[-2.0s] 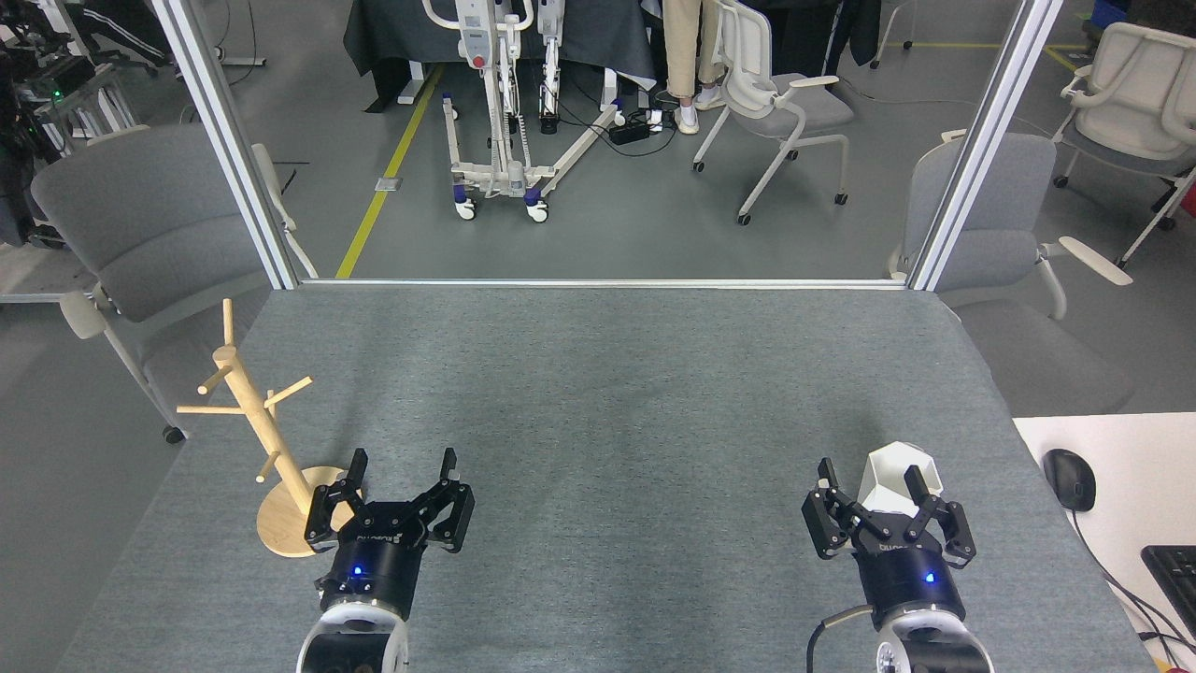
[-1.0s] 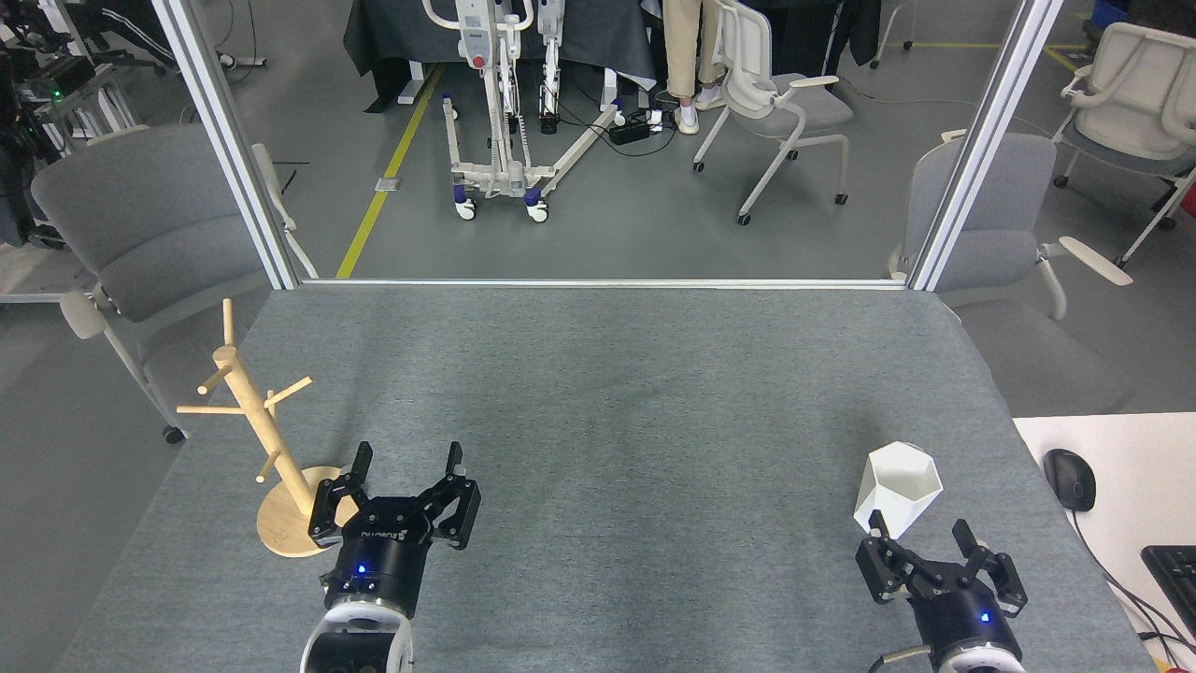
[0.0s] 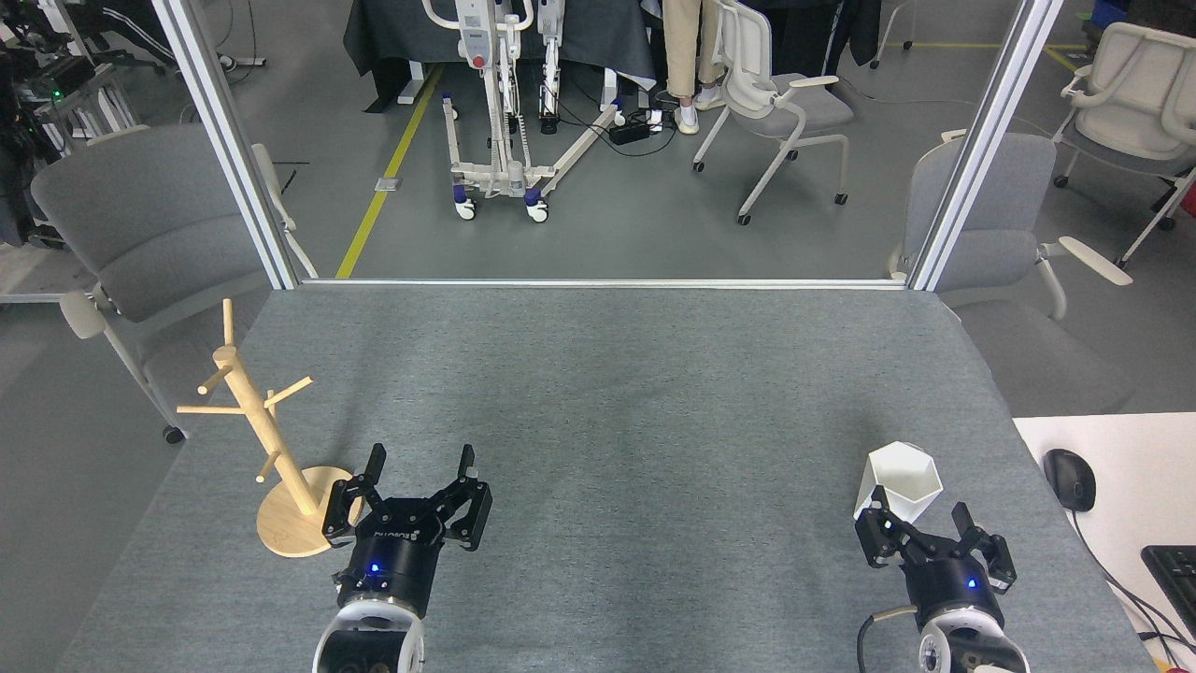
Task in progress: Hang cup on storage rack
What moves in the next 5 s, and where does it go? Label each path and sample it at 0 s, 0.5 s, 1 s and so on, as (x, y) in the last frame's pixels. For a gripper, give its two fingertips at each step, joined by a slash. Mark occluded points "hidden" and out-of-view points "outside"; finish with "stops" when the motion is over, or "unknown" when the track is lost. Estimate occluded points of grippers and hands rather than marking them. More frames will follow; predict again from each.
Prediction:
white hexagonal cup: (897, 490) (897, 490) (897, 490) (897, 490) (897, 490) (893, 488) (890, 486) (890, 485) (891, 485) (888, 484) (895, 458)
robot's right gripper: (953, 508)/(878, 495) (949, 505)/(875, 493) (944, 504)/(872, 492) (943, 496)/(872, 485) (932, 482)/(862, 471) (922, 478)/(854, 467) (926, 470)/(857, 460) (927, 462)/(858, 455) (922, 465)/(855, 461) (908, 462)/(862, 459) (896, 448)/(866, 448)

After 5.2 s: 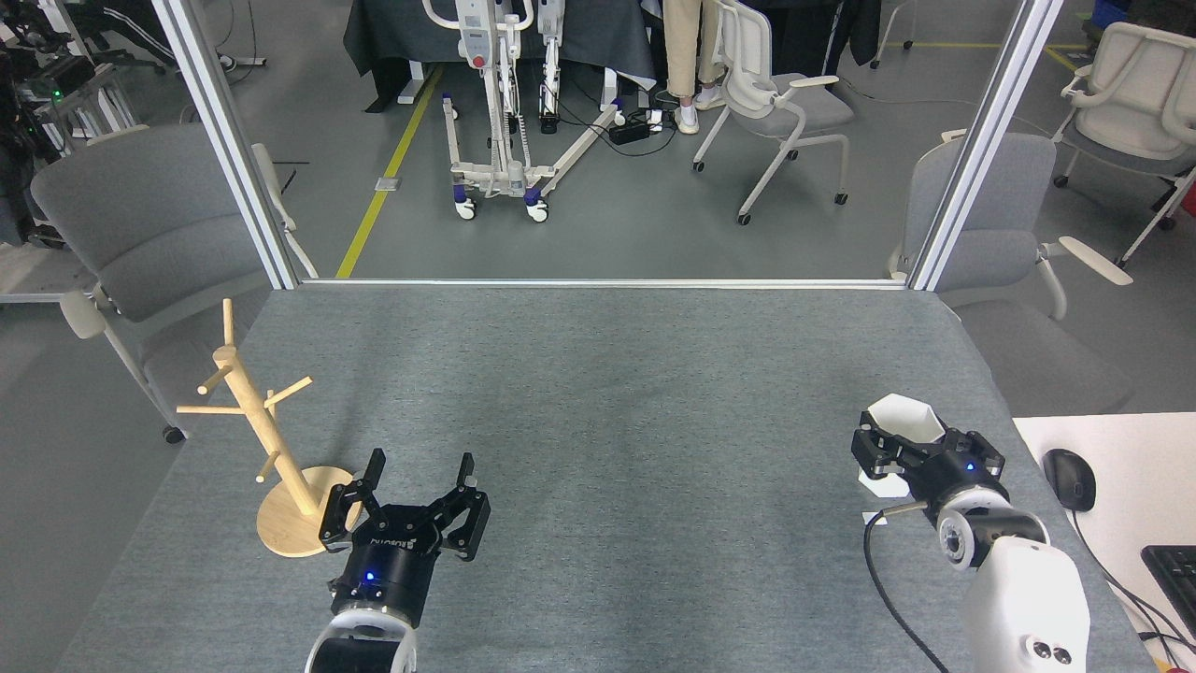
white hexagonal cup: (899, 445) (887, 395) (802, 387) (728, 399) (693, 421) (672, 435) (666, 432) (662, 424) hidden (428, 525) (229, 538)
robot's left gripper: (372, 447)/(454, 448) (425, 476)/(502, 496) (608, 480)/(678, 536) (645, 444)/(708, 499) (657, 429)/(718, 483) (689, 451)/(689, 451) (685, 452)/(685, 452) (677, 451)/(677, 451) (634, 484)/(634, 484) (467, 528)/(467, 528) (232, 522)/(232, 522)
robot's right gripper: (911, 414)/(881, 415) (933, 357)/(905, 356) (809, 354)/(784, 351) (742, 377)/(716, 372) (699, 404)/(676, 401) (679, 416)/(658, 413) (705, 437)/(621, 423) (693, 389)/(605, 378) (789, 288)/(692, 264) (912, 422)/(832, 431) (900, 450)/(822, 459)

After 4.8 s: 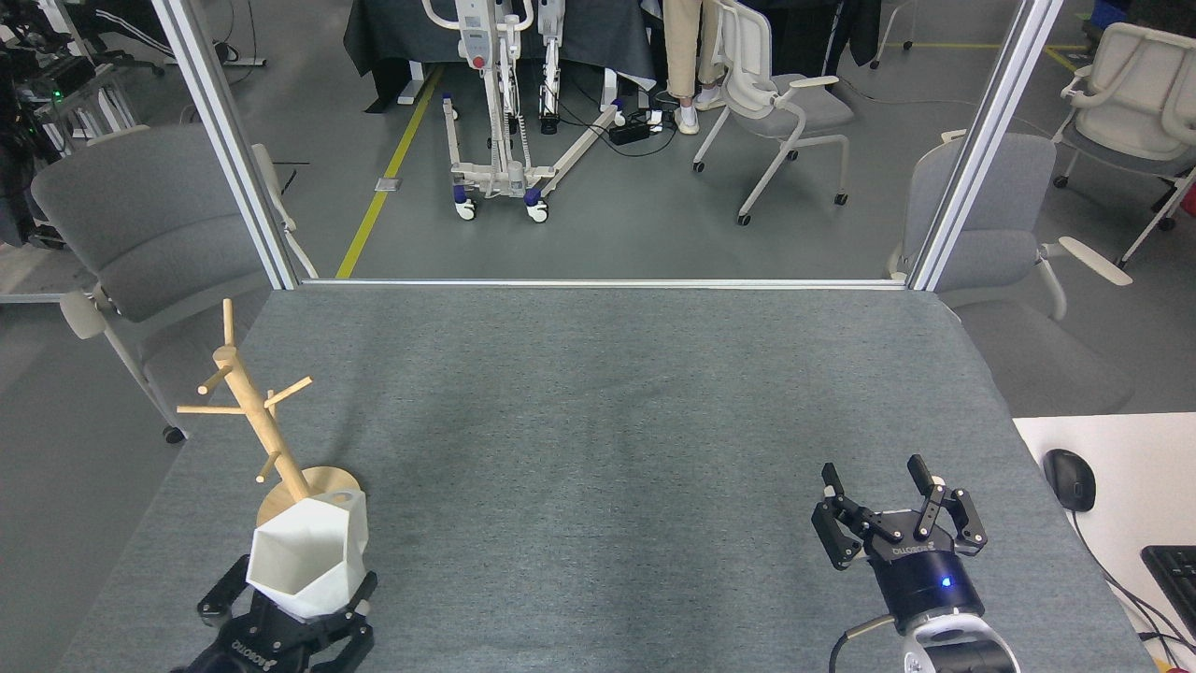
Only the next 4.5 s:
white hexagonal cup: (310, 555) (104, 511) (115, 461) (126, 444) (146, 436) (182, 440) (190, 453) (210, 458) stops
robot's left gripper: (341, 539)/(341, 539) (128, 492)/(128, 492) (125, 441)/(125, 441) (132, 438)/(132, 438) (152, 426)/(152, 426) (184, 433)/(185, 433) (145, 439)/(233, 455) (158, 457)/(244, 471) (195, 492)/(276, 503) (387, 437)/(461, 448)
robot's right gripper: (905, 461)/(827, 472) (890, 440)/(810, 442) (884, 430)/(804, 431) (881, 435)/(802, 436) (878, 445)/(800, 447) (879, 451)/(801, 451) (880, 457)/(803, 457) (882, 458)/(804, 459) (893, 457)/(814, 459) (896, 457)/(817, 458)

